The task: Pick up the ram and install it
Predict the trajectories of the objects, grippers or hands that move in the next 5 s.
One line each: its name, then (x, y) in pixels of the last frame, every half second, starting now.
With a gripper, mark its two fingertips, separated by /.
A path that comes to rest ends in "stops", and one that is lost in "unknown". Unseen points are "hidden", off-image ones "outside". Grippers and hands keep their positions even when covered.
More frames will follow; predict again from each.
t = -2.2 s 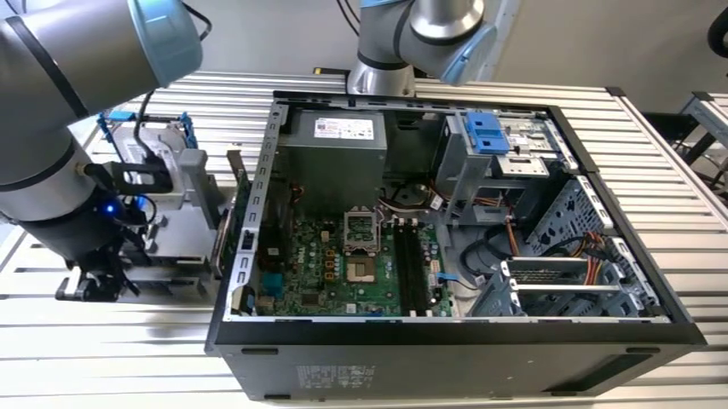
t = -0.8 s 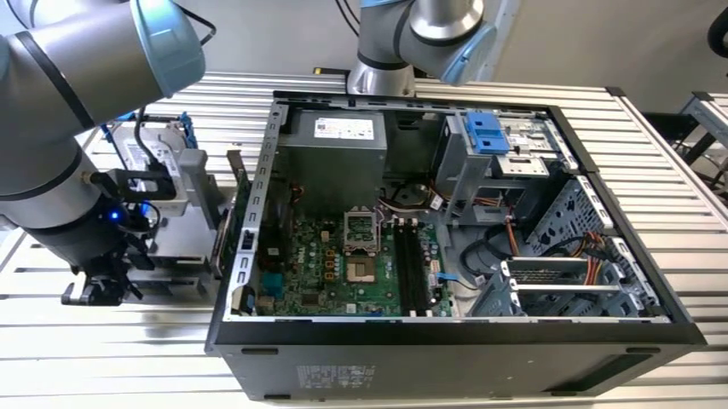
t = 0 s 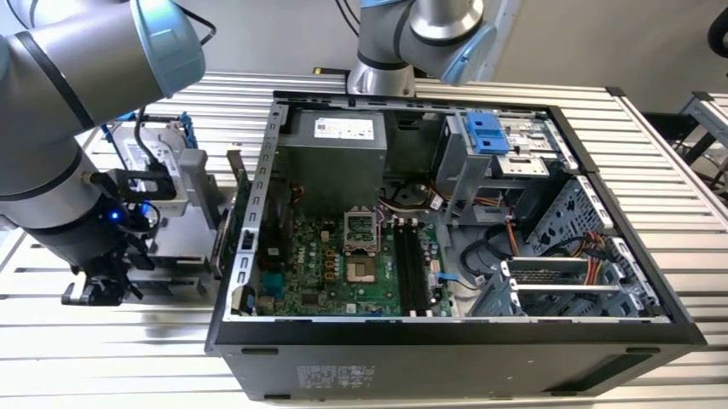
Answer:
RAM stick: (142, 281) (142, 281) (142, 281) (142, 281) (142, 281) (142, 281) (142, 281) (141, 280) (138, 277) (134, 274) (131, 271)
gripper: (148, 249)/(121, 312) (140, 283)/(140, 283) (140, 283)/(140, 283) (140, 283)/(140, 283) (140, 283)/(140, 283) (140, 283)/(140, 283) (140, 284)/(140, 284) (140, 283)/(140, 283) (137, 280)/(137, 280) (133, 275)/(133, 275) (130, 271)/(130, 271)

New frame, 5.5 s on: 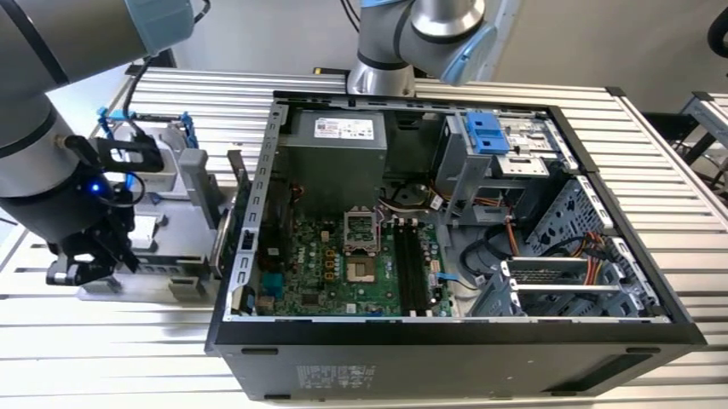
RAM stick: (127, 268) (125, 266) (122, 263) (119, 259) (116, 256) (113, 250) (109, 243) (104, 237) (99, 229) (95, 223) (91, 216)
gripper: (128, 268)/(128, 268) (126, 266)/(126, 266) (123, 262)/(123, 262) (121, 258)/(121, 258) (117, 254)/(117, 254) (113, 249)/(113, 249) (109, 243)/(109, 243) (103, 235)/(103, 235) (98, 228)/(98, 228) (92, 221)/(92, 221) (87, 213)/(87, 213)

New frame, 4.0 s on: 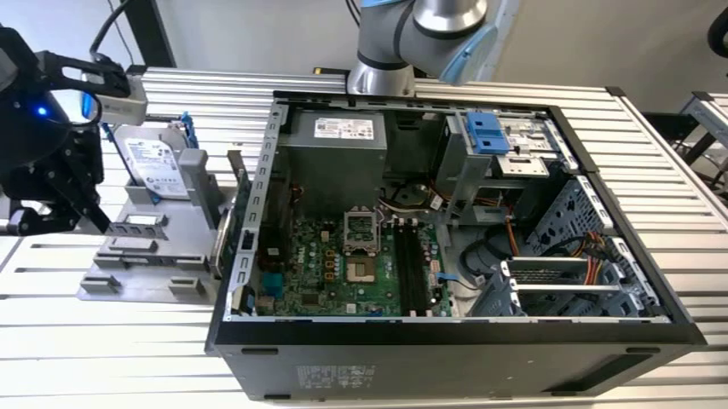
RAM stick: (99, 229) (95, 223) (91, 216) (87, 209) (83, 202) (80, 199) (80, 198) (79, 197) (76, 192) (74, 188) (73, 186)
gripper: (98, 228)/(98, 228) (92, 221)/(92, 221) (87, 213)/(87, 213) (82, 206)/(82, 206) (77, 200)/(77, 200) (74, 196)/(74, 196) (73, 195)/(73, 195) (73, 195)/(73, 195) (69, 190)/(69, 190) (64, 184)/(64, 184) (58, 178)/(58, 178)

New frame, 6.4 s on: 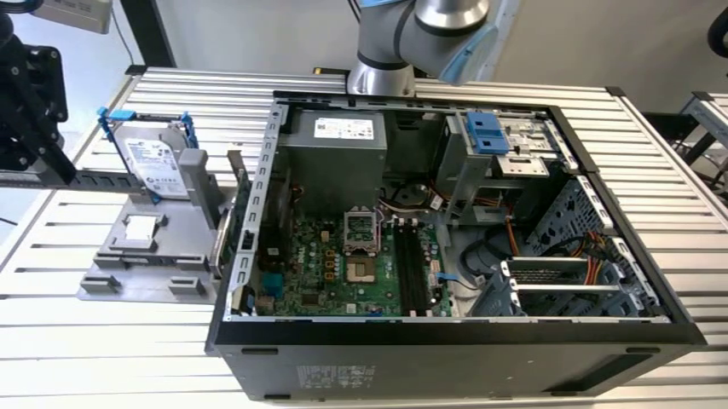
RAM stick: (69, 181) (79, 181) (88, 181) (98, 182) (111, 181) (124, 181) (137, 182) (151, 182) (166, 182) (180, 182) (196, 183)
gripper: (61, 177)/(61, 177) (71, 177)/(71, 177) (82, 177)/(82, 177) (95, 177)/(95, 177) (107, 178)/(107, 178) (121, 178)/(121, 178) (135, 178)/(135, 178) (150, 178)/(150, 178) (165, 179)/(165, 179) (180, 179)/(180, 179) (195, 179)/(195, 179)

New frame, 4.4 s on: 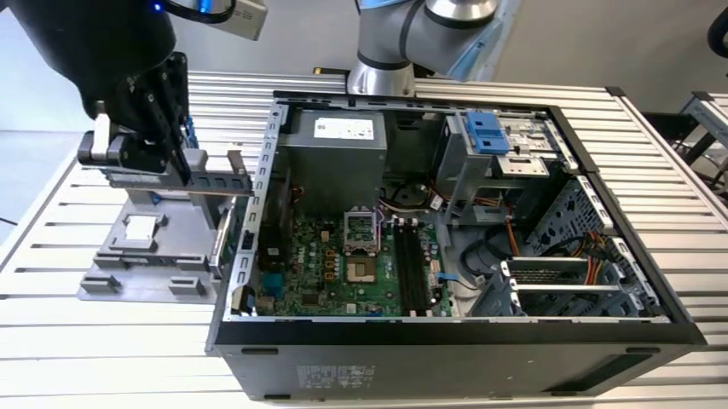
RAM stick: (177, 182) (193, 183) (206, 183) (219, 183) (233, 182) (247, 182) (261, 183) (274, 183) (286, 182) (298, 182) (311, 182)
gripper: (177, 179)/(177, 179) (192, 179)/(192, 179) (207, 179)/(207, 179) (221, 180)/(221, 180) (235, 180)/(235, 180) (248, 180)/(248, 180) (262, 180)/(262, 180) (272, 180)/(272, 180) (283, 180)/(283, 180) (296, 181)/(296, 181) (310, 181)/(310, 181)

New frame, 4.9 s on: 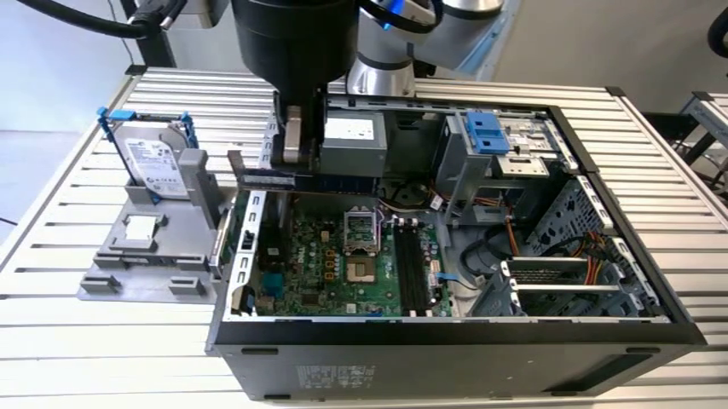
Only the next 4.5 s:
RAM stick: (308, 182) (320, 182) (333, 183) (352, 183) (370, 183) (387, 183) (399, 183) (412, 184) (424, 184) (437, 184)
gripper: (307, 181)/(307, 181) (321, 181)/(321, 181) (335, 181)/(335, 181) (347, 181)/(347, 181) (359, 182)/(359, 182) (388, 182)/(388, 182) (400, 182)/(400, 182) (410, 182)/(410, 182) (421, 183)/(421, 183) (436, 183)/(436, 183)

